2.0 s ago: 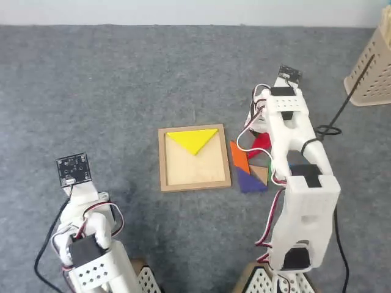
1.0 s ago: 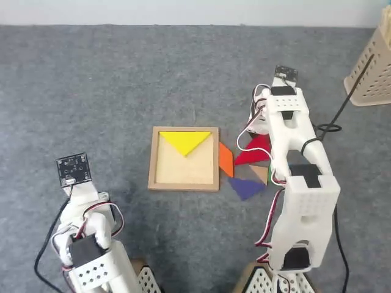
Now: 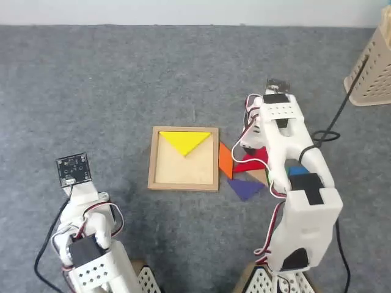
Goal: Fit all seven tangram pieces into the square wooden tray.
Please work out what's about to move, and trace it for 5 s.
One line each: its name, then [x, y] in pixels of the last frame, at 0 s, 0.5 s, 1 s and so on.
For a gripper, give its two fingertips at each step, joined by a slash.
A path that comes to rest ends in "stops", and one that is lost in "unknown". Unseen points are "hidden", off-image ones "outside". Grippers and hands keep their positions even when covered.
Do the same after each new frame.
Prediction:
orange parallelogram: [226, 160] [228, 152] [229, 146] [229, 142] stops
red triangle: [256, 158] [249, 157] [245, 156] [246, 152] [254, 146] [261, 139] [266, 135] [265, 134] [265, 133] [265, 135] [266, 143]
right gripper: [250, 154]/[273, 156] [251, 151]/[273, 153] [258, 145]/[278, 146] [264, 139]/[283, 139] [264, 136]/[283, 134] [264, 133]/[283, 129] [263, 130]/[283, 127] [262, 129]/[281, 128] [260, 128]/[280, 129] [259, 131]/[279, 131] [257, 140]/[278, 136]

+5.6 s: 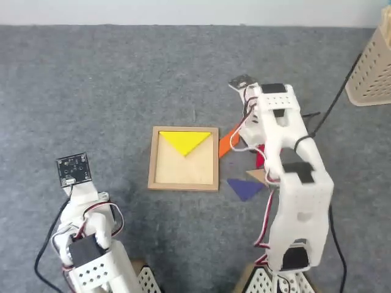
right gripper: [256, 151]/[276, 142] [256, 151]/[277, 143] [257, 150]/[278, 145] [257, 150]/[278, 146] [257, 150]/[278, 146] [257, 150]/[277, 146] [258, 147]/[279, 145] [254, 153]/[276, 150] [256, 154]/[277, 152] [257, 155]/[279, 152] [259, 153]/[281, 150]

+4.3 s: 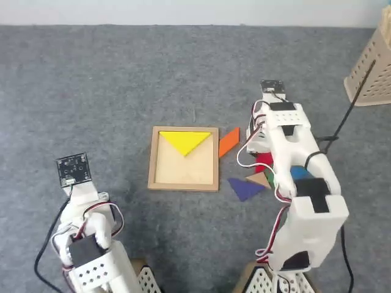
red triangle: [266, 157] [268, 156] [270, 155] [271, 154] [271, 153] [271, 152] [270, 151] [267, 152] [264, 160] [261, 169] [261, 166]
small green triangle: [274, 176] [274, 176] [274, 176] [274, 176] [274, 176] [274, 176] [274, 176] [274, 176] [275, 178] [277, 184] [277, 184]
right gripper: [257, 155]/[278, 153] [259, 154]/[280, 151] [260, 152]/[282, 149] [260, 149]/[281, 146] [259, 146]/[280, 143] [257, 143]/[279, 140] [265, 142]/[285, 142] [257, 146]/[278, 144] [256, 150]/[278, 147] [258, 151]/[279, 149] [258, 162]/[279, 159]

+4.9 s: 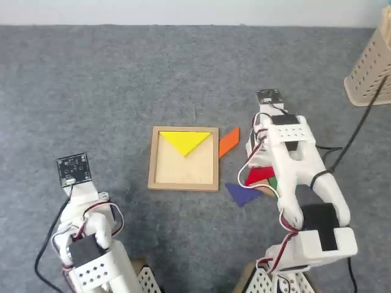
red triangle: [261, 169] [260, 155] [260, 149] [260, 148] [261, 150] [264, 154] [267, 156] [266, 157] [264, 161] [261, 164] [261, 158]
right gripper: [259, 164]/[280, 161] [253, 154]/[275, 151] [255, 140]/[277, 138] [250, 143]/[271, 145] [249, 147]/[271, 147] [255, 146]/[277, 144] [260, 146]/[282, 144] [257, 151]/[284, 148] [254, 152]/[282, 149] [252, 151]/[279, 147] [253, 153]/[279, 146]

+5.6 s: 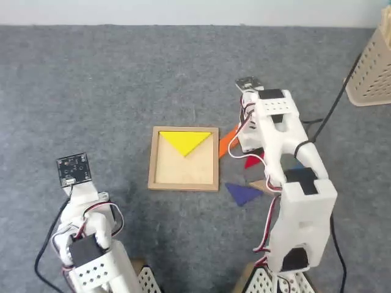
right gripper: [253, 155]/[278, 145] [254, 141]/[277, 134] [252, 145]/[278, 146] [253, 144]/[279, 145] [253, 144]/[279, 143] [254, 146]/[280, 145] [253, 153]/[280, 151] [251, 148]/[278, 149] [251, 146]/[275, 152] [251, 144]/[273, 155] [249, 144]/[272, 152]

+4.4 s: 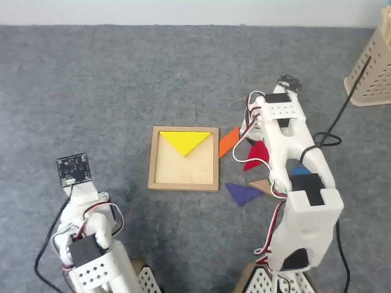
red triangle: [259, 155] [259, 155] [258, 155] [261, 155] [263, 156] [265, 156] [267, 156] [268, 156] stops
right gripper: [252, 144]/[274, 155] [249, 144]/[272, 153] [247, 143]/[271, 150] [250, 147]/[274, 150] [252, 151]/[277, 151] [255, 154]/[279, 150] [256, 153]/[279, 148] [257, 153]/[279, 146] [258, 151]/[281, 145] [259, 148]/[282, 144] [260, 146]/[283, 143]

